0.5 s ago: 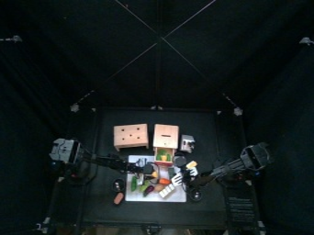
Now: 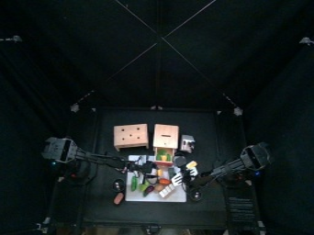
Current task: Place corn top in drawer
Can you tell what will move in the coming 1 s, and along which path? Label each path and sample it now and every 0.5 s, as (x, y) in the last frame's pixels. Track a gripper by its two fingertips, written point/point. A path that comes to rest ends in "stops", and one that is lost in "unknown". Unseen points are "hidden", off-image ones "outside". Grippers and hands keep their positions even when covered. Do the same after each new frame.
yellow corn top: (159, 173) (162, 153) (162, 155)
robot's left gripper: (158, 168)/(156, 178) (163, 150)/(164, 159) (163, 149)/(164, 159)

